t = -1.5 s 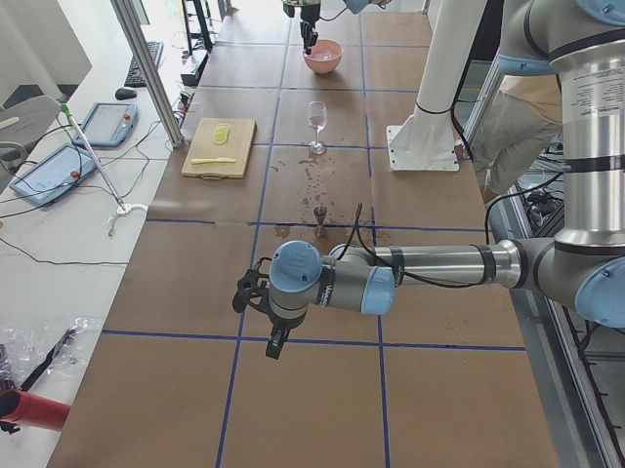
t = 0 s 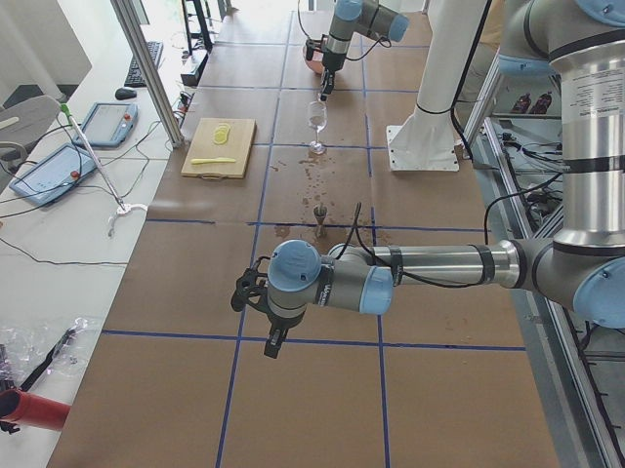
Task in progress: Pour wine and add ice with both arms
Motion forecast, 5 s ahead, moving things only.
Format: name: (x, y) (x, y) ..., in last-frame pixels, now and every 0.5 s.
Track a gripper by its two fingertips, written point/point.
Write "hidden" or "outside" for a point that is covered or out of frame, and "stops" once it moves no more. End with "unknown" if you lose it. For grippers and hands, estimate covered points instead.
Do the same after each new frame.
robot's left gripper: (275, 348)/(289, 314) (276, 349)/(289, 314) (276, 350)/(290, 315) (279, 353)/(292, 318) (282, 357)/(295, 321) (289, 360)/(300, 324) (296, 364)/(307, 327) (299, 365)/(309, 328) (305, 367)/(313, 330) (306, 366)/(313, 328) (303, 360)/(310, 323)
robot's right gripper: (321, 102)/(321, 98) (320, 105)/(320, 101) (323, 107)/(321, 96) (319, 101)/(317, 87) (296, 68)/(293, 56) (290, 33)/(284, 22) (307, 10)/(302, 0) (322, 14)/(319, 5) (324, 11)/(321, 2) stops

